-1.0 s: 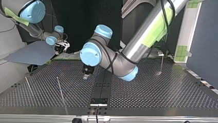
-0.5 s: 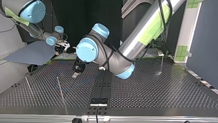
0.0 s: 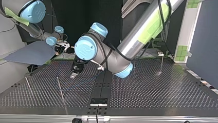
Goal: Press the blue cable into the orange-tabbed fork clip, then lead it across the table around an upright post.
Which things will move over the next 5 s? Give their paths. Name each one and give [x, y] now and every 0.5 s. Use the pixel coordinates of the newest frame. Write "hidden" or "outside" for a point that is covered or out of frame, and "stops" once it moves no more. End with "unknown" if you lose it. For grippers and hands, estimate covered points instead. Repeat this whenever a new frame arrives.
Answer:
robot's left gripper: [74, 74] [79, 76] [80, 75] [81, 76] [88, 76] [91, 69] [93, 63] [96, 60] [98, 57] [100, 53] [104, 49]

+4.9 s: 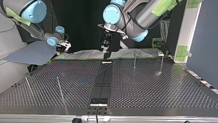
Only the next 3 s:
robot's left gripper: [104, 50] [107, 46] [111, 41] [114, 36] [121, 30] [125, 27] [125, 26]

